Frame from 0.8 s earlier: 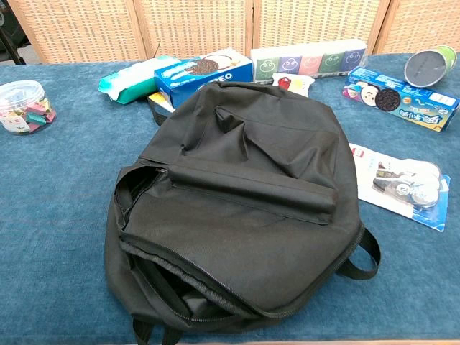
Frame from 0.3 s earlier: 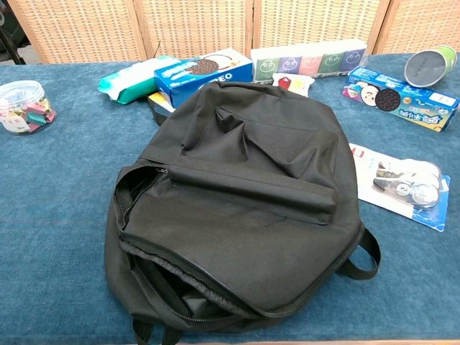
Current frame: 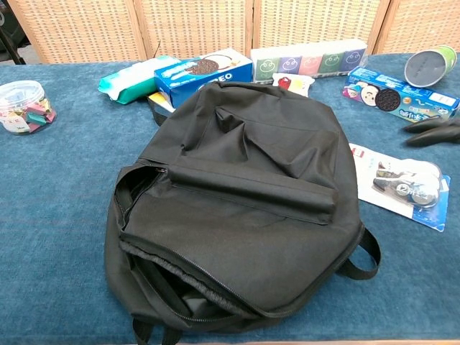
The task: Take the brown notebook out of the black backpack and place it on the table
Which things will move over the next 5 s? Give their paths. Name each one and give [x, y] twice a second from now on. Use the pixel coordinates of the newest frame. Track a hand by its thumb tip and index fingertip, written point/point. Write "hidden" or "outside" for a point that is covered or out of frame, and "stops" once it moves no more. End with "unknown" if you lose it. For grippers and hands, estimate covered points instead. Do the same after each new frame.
black backpack: [238, 208] [238, 208] [238, 208] [237, 207] [234, 197] [232, 184] [233, 184] [235, 179] [236, 178] [236, 177] [233, 174]
brown spiral notebook: hidden hidden hidden hidden [251, 186] [251, 180] [252, 183] [252, 183] [253, 183] [253, 183] [252, 176]
left robot hand: outside outside outside outside outside outside [126, 241]/[189, 131] [183, 245]/[235, 159] [217, 237]/[262, 168] [237, 230]/[276, 171] [240, 214]/[277, 158]
right robot hand: [459, 252]/[406, 143] [372, 326]/[262, 215] [269, 303]/[203, 224] [254, 221]/[223, 169] [256, 136]/[249, 101] [275, 84]/[276, 52] [283, 85]/[287, 54] [292, 74]/[295, 46] [296, 72]/[299, 46] [297, 71]/[300, 45] [276, 65]/[279, 40]

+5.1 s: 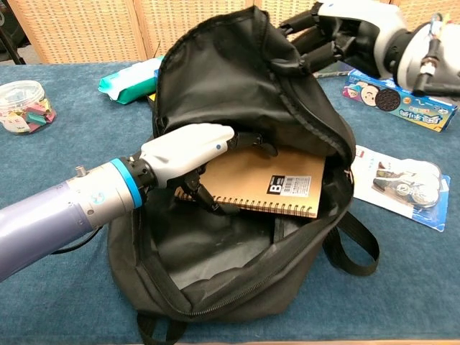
black backpack: [232, 173] [226, 165] [224, 164] [228, 166] [231, 173] [234, 182] [237, 188] [240, 194] [241, 197] stops
brown spiral notebook: [252, 174] [250, 168] [251, 162] [249, 151] [247, 140] [232, 103] [180, 45] [71, 27] [27, 101] [36, 129] [37, 128]
left robot hand: [239, 210]/[277, 155] [245, 211]/[282, 155] [251, 199]/[287, 153] [245, 164]/[283, 140] [231, 134]/[261, 112] [204, 80]/[228, 49] [162, 6]/[180, 0] outside outside outside outside
right robot hand: [270, 64]/[274, 39] [231, 57]/[236, 35] [228, 56]/[234, 33] [244, 56]/[251, 35] [265, 65]/[271, 43] [284, 80]/[285, 57] [294, 93]/[297, 70] [304, 119]/[304, 97] [320, 148]/[317, 115] [353, 158]/[330, 98] [431, 96]/[378, 30]

